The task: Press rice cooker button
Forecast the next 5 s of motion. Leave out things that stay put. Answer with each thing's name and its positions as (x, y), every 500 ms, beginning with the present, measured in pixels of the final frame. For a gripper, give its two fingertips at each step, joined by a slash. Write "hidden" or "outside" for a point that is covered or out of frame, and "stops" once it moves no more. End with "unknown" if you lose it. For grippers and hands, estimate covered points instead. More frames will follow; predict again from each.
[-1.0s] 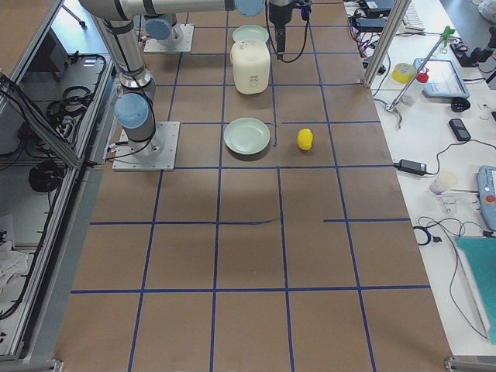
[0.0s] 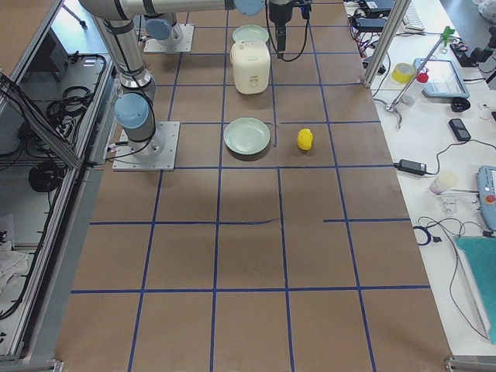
cream rice cooker lid: (250, 52) (250, 52) (250, 52) (250, 52) (250, 52) (250, 52) (250, 52) (250, 52) (250, 44) (249, 33) (248, 28)
black robot gripper: (279, 58)/(281, 58) (277, 55)/(280, 55) (276, 51)/(278, 51) (271, 49)/(274, 49) (262, 50)/(264, 50) (255, 55)/(258, 55) (253, 58)/(255, 58) (253, 59)/(255, 59) (256, 54)/(258, 54) (261, 46)/(264, 46) (270, 49)/(272, 49)

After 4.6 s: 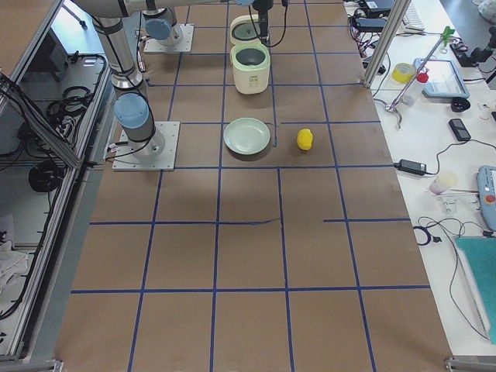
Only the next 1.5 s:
black robot gripper: (263, 43)/(265, 43) (272, 51)/(274, 51) (280, 58)/(283, 58) (279, 59)/(281, 59)

